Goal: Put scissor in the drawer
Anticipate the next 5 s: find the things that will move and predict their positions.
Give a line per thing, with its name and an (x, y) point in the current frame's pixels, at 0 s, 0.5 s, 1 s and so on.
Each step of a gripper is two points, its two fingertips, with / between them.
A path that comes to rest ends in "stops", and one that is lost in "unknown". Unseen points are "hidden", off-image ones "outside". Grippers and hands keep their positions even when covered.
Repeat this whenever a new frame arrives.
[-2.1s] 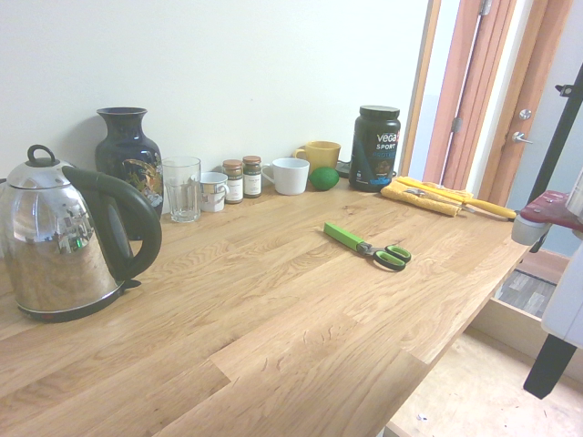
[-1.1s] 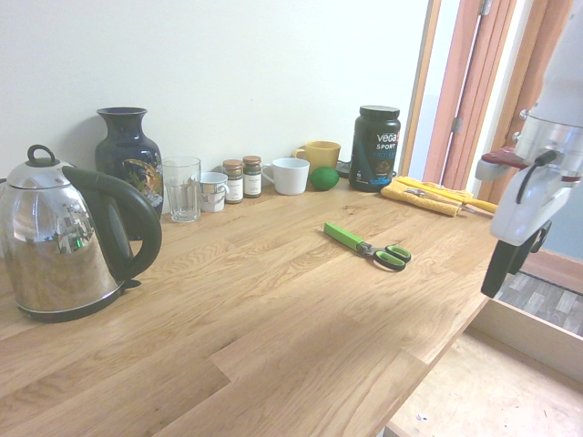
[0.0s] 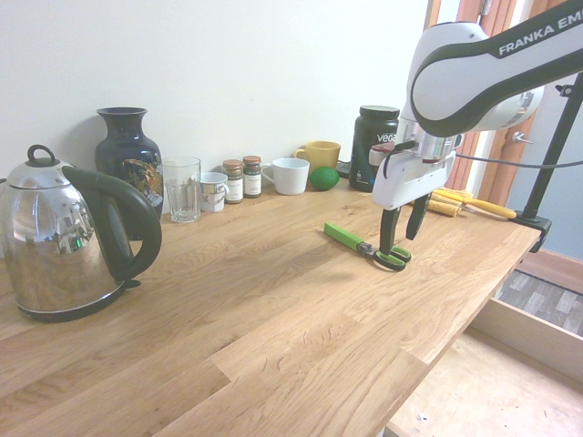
green and black scissors: (368, 248) (368, 248) (368, 248) (368, 248) (369, 247) (373, 247) (378, 246) (393, 221) (426, 201) (505, 221) (565, 280)
robot gripper: (384, 253)/(410, 238) (360, 256)/(387, 241) (351, 256)/(378, 242) (354, 253)/(379, 241) (359, 255)/(377, 245) (362, 253)/(376, 246) (365, 251)/(374, 247) (377, 227)/(387, 222) (408, 207)/(419, 203) (489, 227)/(498, 223) outside

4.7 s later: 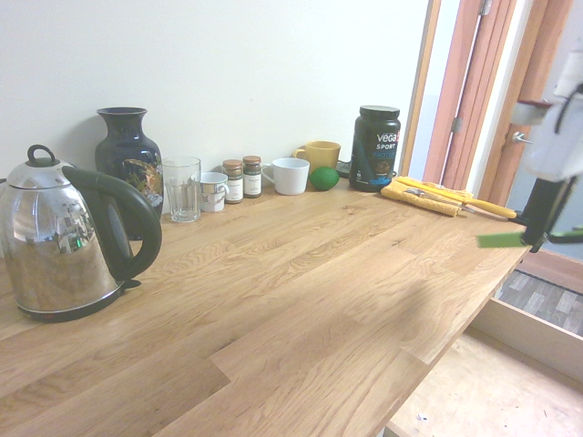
green and black scissors: (541, 239) (580, 308) (568, 361) (550, 392) (538, 408) (529, 418) (523, 422) (516, 424) stops
robot gripper: (527, 244)/(536, 240) outside (561, 379)/(570, 370) (545, 401)/(553, 391) (530, 418)/(537, 408) (521, 428)/(529, 418) (518, 433)/(525, 423) (515, 435)/(524, 425) (513, 435)/(526, 423) (507, 435)/(531, 416) (502, 408)/(529, 380)

